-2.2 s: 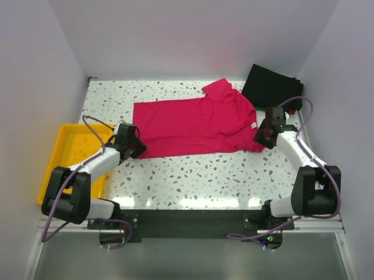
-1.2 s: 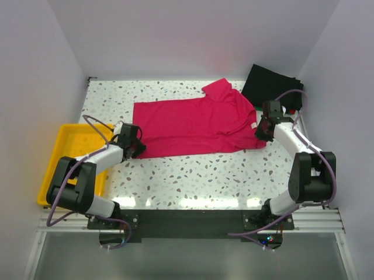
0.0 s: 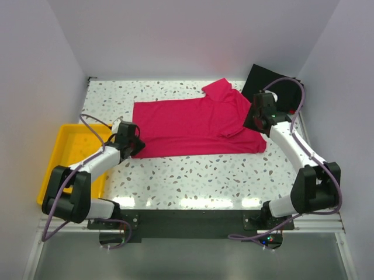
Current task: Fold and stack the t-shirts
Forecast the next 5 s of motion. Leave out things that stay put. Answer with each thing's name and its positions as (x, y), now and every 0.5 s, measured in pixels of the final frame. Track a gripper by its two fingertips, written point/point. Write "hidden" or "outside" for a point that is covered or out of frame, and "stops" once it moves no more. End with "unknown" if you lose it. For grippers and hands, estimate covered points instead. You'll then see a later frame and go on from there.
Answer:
red t-shirt: (199, 124) (199, 124) (197, 127) (195, 138) (195, 148) stops
robot's left gripper: (141, 148)/(144, 145) (147, 145)/(150, 142) (146, 149)/(148, 146) (140, 160)/(143, 158) (137, 171)/(139, 168) (139, 160)/(143, 157) (141, 160)/(145, 157) (141, 160)/(145, 157) (143, 160)/(147, 157) (144, 159)/(147, 156) (148, 160)/(152, 158)
robot's right gripper: (247, 124)/(253, 126) (235, 140)/(241, 142) (233, 141)/(239, 144) (232, 155)/(237, 158) (235, 172)/(240, 175) (236, 156)/(242, 159) (234, 160)/(240, 163) (233, 157)/(235, 158) (230, 149)/(232, 150) (223, 138)/(228, 142) (227, 144)/(233, 147)

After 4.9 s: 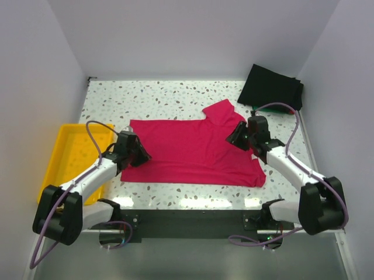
red t-shirt: (195, 149) (195, 149) (195, 150) (193, 154) stops
robot's left gripper: (147, 160)/(151, 158) (142, 157)/(146, 154) (147, 162)/(150, 160) (142, 170)/(145, 168) (129, 113)/(133, 110) (127, 126)/(131, 123) (126, 128)/(130, 125) (127, 129)/(129, 128) (128, 128)/(128, 128) stops
robot's right gripper: (227, 139)/(232, 142) (234, 150)/(240, 153) (229, 160)/(235, 162) (233, 171)/(239, 174) (219, 101)/(227, 103) (215, 101)/(223, 103) (214, 105)/(222, 107) (216, 102)/(224, 104) (222, 102)/(231, 103) (220, 106)/(225, 106) (223, 106)/(223, 106)

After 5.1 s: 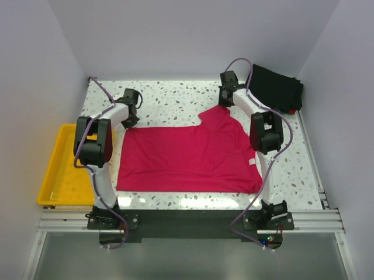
red t-shirt: (192, 156) (193, 145) (193, 144) (192, 151) (191, 154) stops
robot's left gripper: (130, 127)/(130, 127) (128, 118)/(128, 118) (128, 120)/(128, 120) (126, 130)/(126, 130) (126, 137)/(126, 137) (126, 143)/(126, 143) (126, 148)/(126, 148) (125, 148)/(125, 148) (123, 149)/(128, 144) (135, 144)/(139, 140) (139, 143)/(143, 140)
robot's right gripper: (224, 104)/(224, 104) (229, 86)/(229, 86) (235, 91)/(235, 91) (244, 120)/(244, 120) (245, 138)/(245, 138) (245, 144)/(245, 144) (244, 151)/(244, 151) (245, 151)/(245, 151) (236, 153)/(244, 155) (220, 140)/(228, 141) (212, 146)/(219, 146)

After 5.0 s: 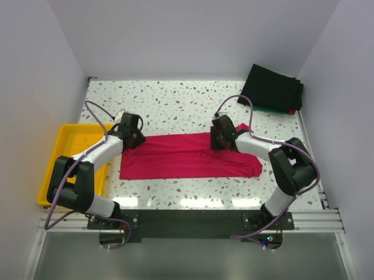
robot's right gripper: (212, 146)/(218, 146) (214, 152)/(217, 152) (203, 167)/(206, 166) (210, 145)/(219, 144) (212, 151)/(219, 150) (213, 154)/(215, 153) (212, 155)/(213, 155) (213, 154)/(221, 152) (215, 156)/(219, 155) (213, 158)/(213, 158) (207, 158)/(207, 158)

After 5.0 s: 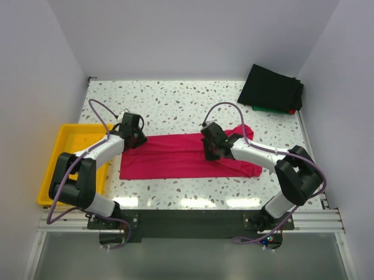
red t-shirt: (191, 155) (191, 155) (191, 155) (190, 152) (189, 150) (188, 148) (189, 147) (192, 142) (194, 137) stops
robot's left gripper: (141, 143)/(145, 140) (149, 144)/(153, 142) (163, 151)/(167, 150) (170, 163)/(174, 163) (186, 173)/(190, 172) (185, 163)/(190, 162) (185, 177)/(188, 177) (194, 175)/(197, 175) (201, 165)/(205, 165) (194, 153)/(201, 152) (171, 177)/(177, 176)
robot's right gripper: (207, 158)/(207, 158) (211, 145)/(220, 145) (224, 157)/(232, 159) (215, 138)/(223, 140) (199, 110)/(206, 109) (199, 110)/(209, 108) (205, 118)/(207, 118) (201, 116)/(202, 116) (196, 108)/(202, 107) (201, 92)/(212, 91) (203, 170)/(212, 169)

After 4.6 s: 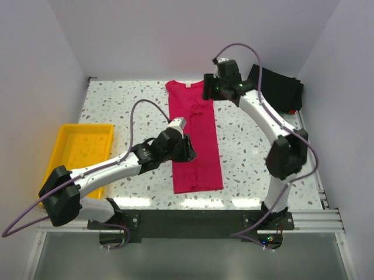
robot's left gripper: (189, 154)/(196, 154) (171, 178)/(177, 177) (171, 188)/(177, 187) (173, 189)/(179, 188) stops
robot's right gripper: (202, 96)/(214, 96) (203, 173)/(212, 171) (195, 184)/(201, 182) (190, 185)/(196, 183) (194, 186)/(194, 186) (196, 186)/(198, 185) (193, 186)/(198, 184) (195, 186)/(195, 186) (198, 187)/(198, 187) (192, 186)/(197, 185) (191, 187)/(196, 186)

